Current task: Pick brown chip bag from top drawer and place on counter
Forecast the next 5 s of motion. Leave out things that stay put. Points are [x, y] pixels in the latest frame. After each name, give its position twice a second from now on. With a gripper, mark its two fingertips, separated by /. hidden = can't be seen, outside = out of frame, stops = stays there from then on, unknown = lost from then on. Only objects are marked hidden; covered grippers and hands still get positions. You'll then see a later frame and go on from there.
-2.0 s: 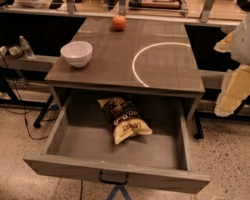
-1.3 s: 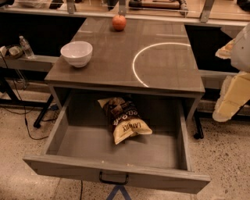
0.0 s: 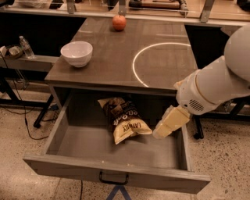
brown chip bag: [124, 119] [124, 119] [124, 119] [124, 119] [124, 119] [122, 119] [123, 119] [132, 123] [149, 122] [164, 119] [168, 114]
robot gripper: [157, 135]/[175, 85] [143, 140]/[166, 99] [129, 140]/[153, 111] [122, 138]/[144, 116] [119, 138]/[139, 122] [127, 131]/[134, 125] [133, 128]/[136, 125] [142, 126]/[144, 123] [159, 121]/[161, 118] [175, 114]/[177, 111] [180, 109]/[182, 105]

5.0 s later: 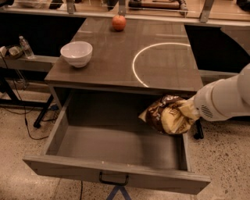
brown chip bag: [168, 114] [185, 93] [191, 71] [193, 49] [194, 27] [171, 23] [153, 23] [143, 31] [132, 40] [130, 43] [129, 47]
robot gripper: [180, 109]/[182, 105] [203, 78]/[204, 73] [211, 51]/[213, 47] [213, 27]/[214, 23] [214, 2]/[216, 0] [189, 0]/[191, 0] [164, 2]/[166, 0] [154, 14]/[155, 12] [143, 25]/[145, 23] [140, 37]/[146, 30] [136, 48]/[146, 38]

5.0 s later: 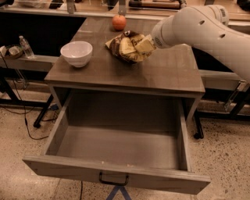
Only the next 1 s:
robot gripper: [136, 48]/[146, 38] [135, 53]/[156, 34] [144, 51]/[166, 31]

